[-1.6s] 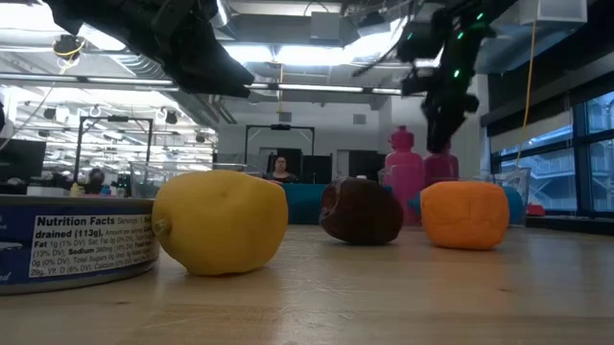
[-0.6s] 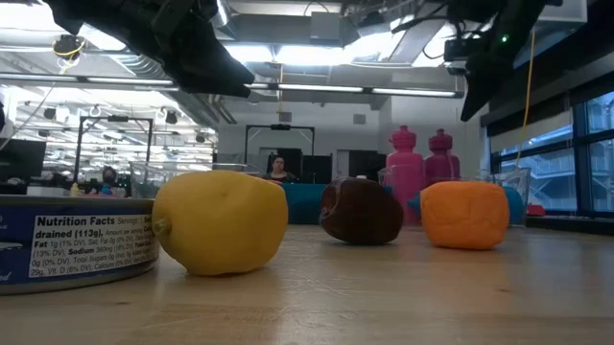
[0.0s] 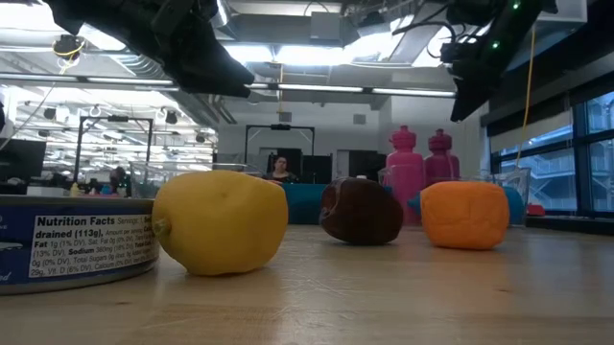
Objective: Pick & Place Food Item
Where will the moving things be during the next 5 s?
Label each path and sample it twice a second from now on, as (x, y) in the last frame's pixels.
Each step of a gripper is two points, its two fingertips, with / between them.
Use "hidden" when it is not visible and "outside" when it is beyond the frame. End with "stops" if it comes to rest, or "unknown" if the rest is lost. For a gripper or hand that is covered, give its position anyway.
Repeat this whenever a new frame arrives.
robot's right gripper: (452, 122)/(459, 121) (442, 139)/(455, 136) (437, 133)/(451, 130) (433, 132)/(447, 130) (422, 141)/(438, 141) (414, 139)/(428, 142) (418, 141)/(424, 142) (424, 135)/(428, 135) (432, 128)/(435, 129) (432, 127)/(435, 127) (432, 121)/(435, 122)

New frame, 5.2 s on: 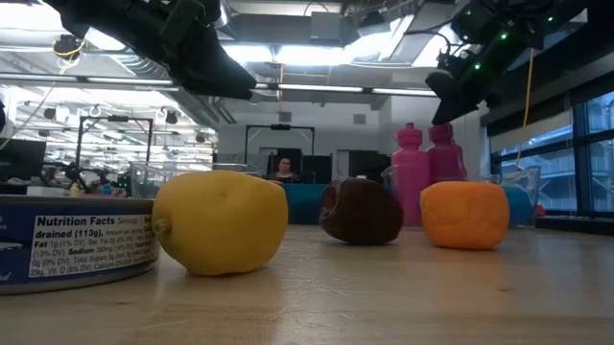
blue water bottle: (483, 205) (483, 205) (483, 205) (483, 205) (483, 205) (483, 205) (483, 205) (483, 205) (481, 199) (477, 182) (476, 174)
robot's right gripper: (433, 125)/(437, 125) (425, 133)/(429, 133) (422, 118)/(437, 121) (474, 106)/(476, 110) (489, 153)/(488, 152) (489, 173)/(488, 169) (488, 177)/(487, 175) (490, 176)/(490, 176) (489, 168)/(489, 168) (472, 126)/(472, 126) (480, 102)/(480, 102)

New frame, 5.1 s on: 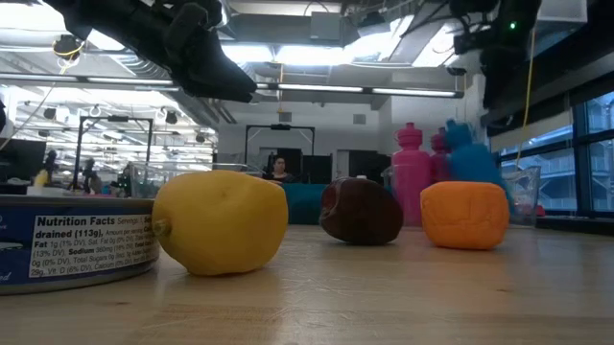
blue water bottle: (476, 173) (485, 181) (490, 166) (492, 159) (488, 165) (485, 172) (488, 175) (494, 176) (487, 172) (475, 164) (462, 163)
robot's left gripper: (251, 99)/(255, 90) (251, 99)/(255, 90) (251, 99)/(255, 89) (251, 98)/(256, 88) (251, 98)/(256, 88) (251, 98)/(256, 88) (251, 98)/(256, 88) (251, 98)/(256, 88) (289, 89)/(296, 75) (320, 110)/(327, 96) (320, 110)/(327, 96)
robot's right gripper: (486, 109)/(486, 109) (479, 122)/(479, 122) (483, 102)/(483, 102) (486, 93)/(486, 93) (477, 111)/(477, 111) (479, 121)/(479, 121) (494, 112)/(494, 112) (499, 115)/(499, 115) (489, 113)/(489, 113) (472, 98)/(472, 98) (452, 99)/(452, 99)

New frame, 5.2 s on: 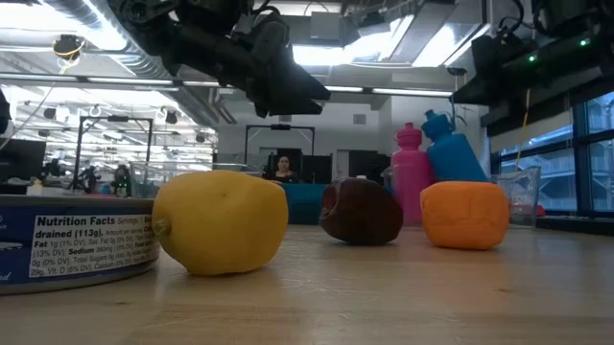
blue water bottle: (457, 162) (462, 170) (467, 177) (462, 172) (457, 167) (452, 163) (449, 159) (448, 157) (454, 152) stops
robot's left gripper: (320, 110)/(327, 96) (320, 110)/(327, 96) (324, 109)/(333, 97) (386, 120)/(398, 109) (407, 115)/(424, 106) (405, 107)/(423, 99) (406, 108)/(421, 101) (405, 113)/(419, 107) (407, 112)/(416, 108) (411, 109)/(413, 108) (411, 109)/(413, 108)
robot's right gripper: (448, 100)/(448, 100) (453, 116)/(453, 116) (464, 121)/(464, 121) (449, 105)/(449, 105) (446, 99)/(446, 99) (445, 98)/(445, 98) (441, 89)/(441, 89) (438, 88)/(438, 88) stops

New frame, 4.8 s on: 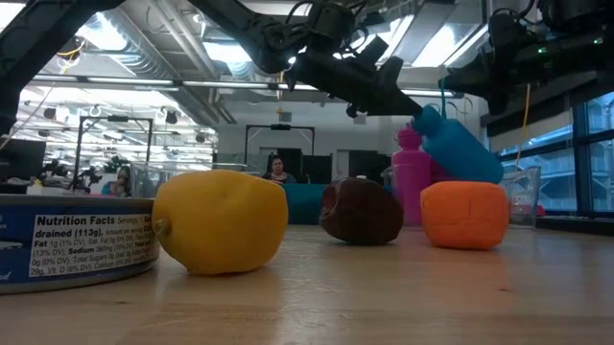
blue water bottle: (460, 149) (460, 147) (458, 138) (441, 126) (425, 114) (413, 118) (405, 121) (406, 122) (406, 123) (406, 124) (430, 103)
robot's left gripper: (412, 108)/(413, 108) (410, 108)/(411, 107) (411, 102)/(411, 102) (398, 84)/(398, 83) (379, 57)/(379, 56) (366, 61)/(366, 60) (366, 61)/(366, 60) (363, 63)/(363, 62) (362, 65)/(363, 64) (366, 60)/(368, 54) (342, 46)/(345, 31)
robot's right gripper: (438, 85)/(438, 85) (437, 78)/(437, 81) (438, 60)/(440, 78) (447, 53)/(447, 72) (428, 71)/(426, 86) (406, 58)/(405, 73) (375, 65)/(375, 79) (358, 76)/(359, 89) (360, 81)/(360, 90) (362, 82)/(362, 91) (390, 62)/(393, 69)

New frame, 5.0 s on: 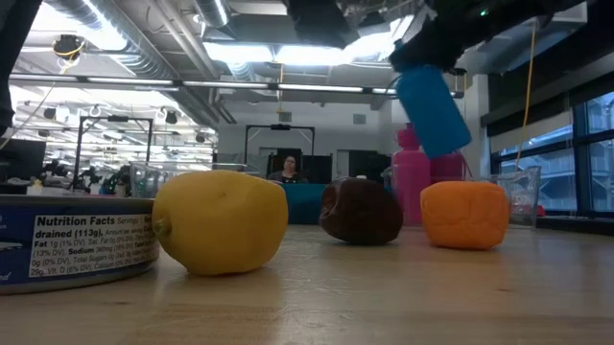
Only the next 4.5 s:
blue water bottle: (430, 103) (454, 103) (463, 112) (460, 127) (448, 142) (448, 159) (460, 172) stops
robot's left gripper: (342, 46)/(345, 31) (339, 58)/(340, 43) (301, 52)/(301, 36) (295, 65)/(294, 48) (296, 61)/(295, 43) (295, 67)/(293, 49) stops
robot's right gripper: (390, 62)/(393, 69) (425, 53)/(432, 60) (437, 76)/(448, 82) (435, 85)/(447, 90) (420, 100)/(432, 103) (425, 115)/(438, 119) (435, 128)/(448, 132) (435, 133)/(450, 137) (431, 134)/(448, 140) (429, 115)/(448, 123)

